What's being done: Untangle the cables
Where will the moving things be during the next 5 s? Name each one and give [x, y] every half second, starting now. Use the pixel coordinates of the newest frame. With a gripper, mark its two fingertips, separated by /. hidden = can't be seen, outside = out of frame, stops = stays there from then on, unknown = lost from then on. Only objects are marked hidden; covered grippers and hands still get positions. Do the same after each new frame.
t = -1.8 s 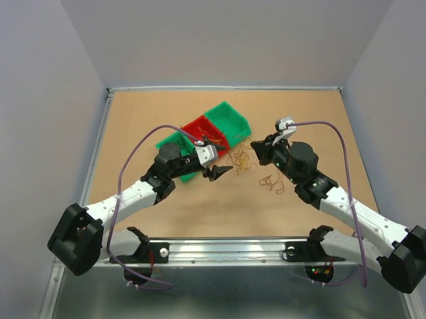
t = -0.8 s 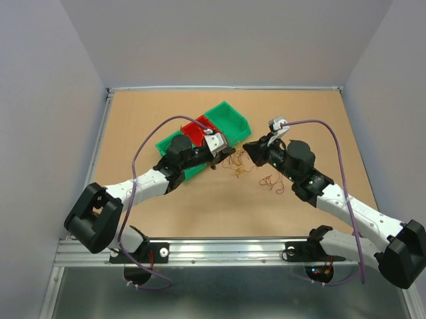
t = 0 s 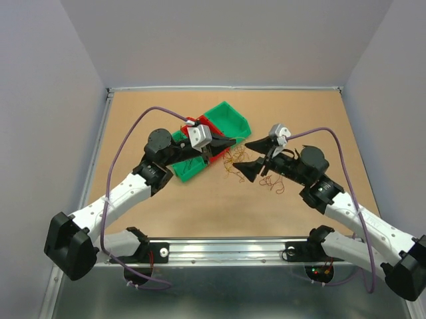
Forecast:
yellow cable: [234, 156] [228, 138] [236, 128] [229, 133] [236, 144] [219, 133] [199, 121] [191, 116] [184, 122] [187, 134] [184, 140]
yellow cable: [234, 164] [227, 150] [238, 141] [224, 142] [238, 153] [220, 144] [224, 135] [237, 128] [235, 135] [215, 164] [196, 181]
brown cable: [235, 163] [227, 153] [236, 146] [232, 152] [239, 155] [225, 149] [234, 146] [240, 149] [210, 161] [212, 175] [196, 186]
robot's left gripper: [236, 141]/[236, 141] [240, 106]/[240, 106] [232, 89]/[232, 89] [223, 110]/[223, 110] [233, 121]/[233, 121] [225, 117]/[225, 117] [142, 82]/[142, 82] [114, 80]/[114, 80] [115, 80]/[115, 80] [153, 83]/[153, 83] [172, 92]/[172, 92]
robot's right gripper: [232, 163]/[243, 145] [214, 165]/[221, 151] [221, 159]/[230, 138] [244, 149]/[262, 133] [230, 163]/[242, 145] [215, 145]/[216, 144] [239, 135]/[239, 135] [305, 134]/[305, 134] [324, 142]/[324, 142] [284, 141]/[287, 141] [220, 167]/[228, 152]

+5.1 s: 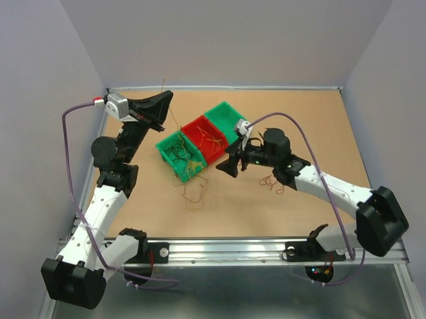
yellow cable: [182, 141] [177, 139] [174, 137] [173, 136] [173, 135] [174, 136] [174, 136] [179, 138] [196, 138] stops
yellow cable: [193, 183] [191, 181] [190, 180] [190, 180] [190, 179] [190, 179] [190, 182] [200, 188] [230, 179] [228, 173] [227, 167]
brown cable: [191, 187] [189, 188] [189, 188] [189, 188] [188, 189] [186, 189] [186, 190] [199, 191] [250, 182] [284, 178] [318, 175]
robot's left gripper: [170, 91]/[170, 91] [155, 87]/[155, 87] [147, 87]/[147, 87] [147, 88]/[147, 88] [148, 88]/[148, 88] [149, 88]/[149, 88] [149, 88]/[149, 88] [150, 88]/[150, 88] [154, 91]/[154, 91] [150, 93]/[150, 93] [147, 97]/[147, 97]
robot's right gripper: [215, 167]/[222, 152] [195, 172]/[200, 161] [178, 193]/[187, 181] [170, 184]/[183, 175] [167, 186]/[179, 178] [168, 184]/[177, 178] [168, 186]/[177, 181] [187, 187]/[187, 187] [259, 155]/[259, 155] [304, 149]/[304, 149] [344, 147]/[344, 147]

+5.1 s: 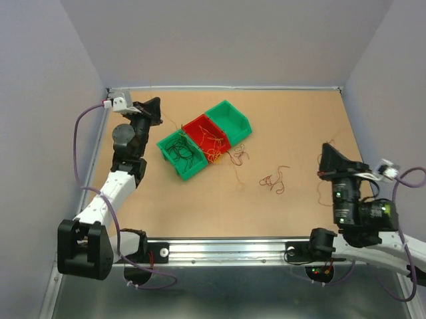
yellow cable: [195, 140] [191, 151] [191, 156] [193, 157] [195, 158] stops
yellow cable: [226, 166] [206, 182] [203, 187] stops
brown cable: [324, 174] [277, 129] [271, 105] [246, 114] [235, 117] [233, 116] [233, 109] [232, 108] [230, 113] [229, 118] [228, 119]
robot's left gripper: [156, 97]/[156, 97] [174, 104]/[174, 104] [181, 106]/[181, 106] [185, 108]/[185, 108] [186, 108]/[186, 108] [187, 109]/[187, 109] [187, 109]/[187, 109] [187, 109]/[187, 109] [187, 108]/[187, 108] [188, 109]/[188, 109] [190, 110]/[190, 110]
robot's right gripper: [324, 141]/[324, 141] [268, 112]/[268, 112] [246, 84]/[246, 84] [229, 88]/[229, 88] [220, 101]/[220, 101] [217, 97]/[217, 97] [216, 83]/[216, 83] [218, 107]/[218, 107] [222, 123]/[222, 123] [226, 120]/[226, 120] [227, 128]/[227, 128]

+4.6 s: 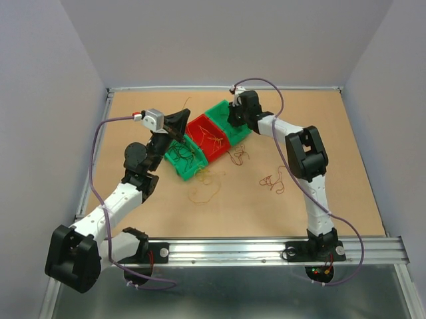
brown cable: [238, 156] [238, 156] [238, 156] [238, 156] [238, 156] [237, 142] [234, 123] [234, 125] stops
robot's left gripper: [188, 109]/[188, 109] [190, 110]/[190, 110] [191, 110]/[191, 110] [191, 111]/[191, 111] [191, 111]/[191, 111] [192, 111]/[192, 111] [192, 111]/[192, 111] [192, 111]/[192, 111] [192, 111]/[192, 111] [193, 112]/[193, 112] [202, 118]/[202, 118]
robot's right gripper: [227, 121]/[227, 121] [225, 128]/[226, 127] [221, 113]/[233, 107] [238, 132]/[257, 127] [230, 161]/[247, 152] [240, 154]/[240, 154] [240, 127]/[240, 127] [230, 122]/[230, 122] [228, 124]/[236, 121] [238, 122]/[260, 118] [265, 153]/[287, 157]

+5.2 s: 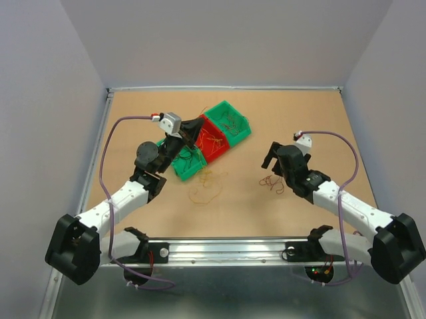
yellow cable: [203, 164] [208, 167] [210, 168] [208, 165] [208, 165] [208, 165] [208, 165] [207, 163] [194, 154] [177, 130] [136, 129]
yellow cable: [206, 189] [207, 189] [208, 189] [208, 189] [208, 189] [208, 189] [208, 189] [208, 189] [201, 187] [186, 158] [151, 167]
brown cable: [274, 181] hidden hidden [242, 132] [227, 118] [229, 126] stops
robot's left gripper: [204, 118]/[204, 118] [227, 139]/[227, 139] [221, 133]/[221, 133] [207, 123]/[207, 123] [207, 123]/[207, 123] [209, 124]/[209, 124] [210, 124]/[210, 124] [200, 120]/[200, 120] [184, 106]/[184, 106] [155, 57]/[155, 57] [96, 54]/[96, 54]
robot's right gripper: [266, 158]/[287, 165] [265, 179]/[285, 187] [271, 177]/[271, 177] [237, 133]/[237, 133] [230, 108]/[230, 108] [228, 130]/[228, 130] [227, 128]/[234, 127] [220, 138]/[234, 129] [203, 173]/[206, 157] [192, 173]/[192, 172] [199, 174]/[205, 154]

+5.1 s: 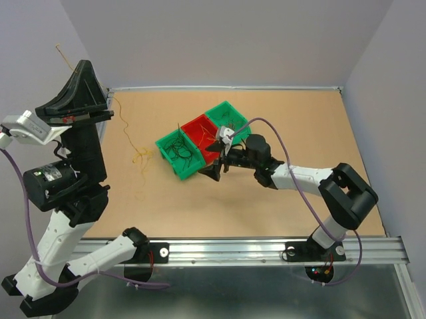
yellow cable: [124, 128] [141, 127] [162, 117] [129, 101] [51, 53] [60, 76] [106, 125] [141, 157] [152, 163] [149, 159] [150, 160]
yellow cable: [142, 169] [153, 166] [179, 151] [212, 125] [293, 133] [301, 140] [279, 146] [254, 142] [230, 130] [211, 125] [202, 124]
robot's left gripper: [93, 57]/[93, 57] [118, 58]/[118, 58] [128, 49]/[128, 49] [45, 54]/[45, 54] [41, 63]/[41, 63] [51, 68]/[51, 68] [87, 82]/[87, 82] [116, 122]/[116, 122] [118, 119]/[118, 119] stops
robot's right gripper: [197, 171]/[203, 151] [178, 177]/[182, 155] [173, 156]/[173, 156] [247, 124]/[247, 124] [308, 126]/[308, 126] [312, 127]/[312, 127] [289, 126]/[289, 126] [260, 115]/[260, 115] [228, 99]/[228, 99] [212, 87]/[212, 87] [191, 95]/[191, 95]

